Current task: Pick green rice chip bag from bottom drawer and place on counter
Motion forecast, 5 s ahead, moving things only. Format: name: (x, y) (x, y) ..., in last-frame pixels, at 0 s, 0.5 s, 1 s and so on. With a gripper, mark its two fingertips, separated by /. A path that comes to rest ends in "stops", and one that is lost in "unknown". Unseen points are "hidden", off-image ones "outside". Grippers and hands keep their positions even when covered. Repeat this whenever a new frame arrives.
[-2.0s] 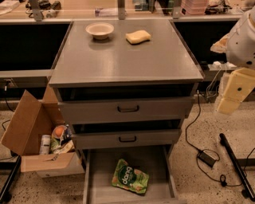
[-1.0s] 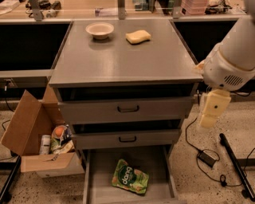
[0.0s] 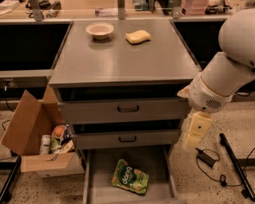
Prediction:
robot gripper with yellow fingers: (188, 150)/(178, 94) (182, 159)/(174, 106) (175, 174)/(169, 125) (168, 180)/(163, 133) (165, 182)/(161, 137) (161, 183)/(158, 140) (155, 186)/(154, 147) (152, 187)/(152, 150) (147, 188)/(149, 155) (143, 188)/(145, 157) (140, 188)/(142, 159)

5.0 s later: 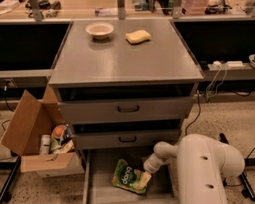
green rice chip bag: (129, 177) (129, 177) (129, 177) (129, 178) (131, 174) (136, 168) (142, 164) (142, 166) (140, 166) (135, 165) (124, 160)
robot gripper with yellow fingers: (140, 188)/(142, 159) (137, 187)/(138, 160) (134, 186)/(135, 161) (131, 184)/(132, 164) (131, 177)/(132, 164) (134, 169)/(136, 162) (139, 165)/(140, 158) (138, 167)/(139, 161) (137, 169)/(137, 162) (133, 168)/(132, 160) (124, 163)/(122, 155)

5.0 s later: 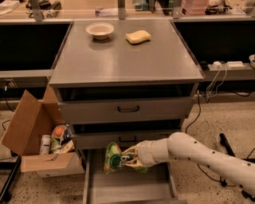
green rice chip bag: (124, 160) (121, 157) (116, 146) (113, 132) (110, 128) (101, 111) (92, 96) (91, 69) (93, 49) (99, 44) (102, 44)
robot gripper with yellow fingers: (124, 163)/(122, 155) (123, 161)/(121, 152) (118, 149)/(118, 140) (115, 135)/(115, 127) (112, 131)/(112, 122) (103, 113)/(99, 104) (93, 99)/(88, 88) (91, 72)/(87, 60) (90, 51)/(88, 39) (95, 47)/(93, 34) (98, 46)/(97, 34)

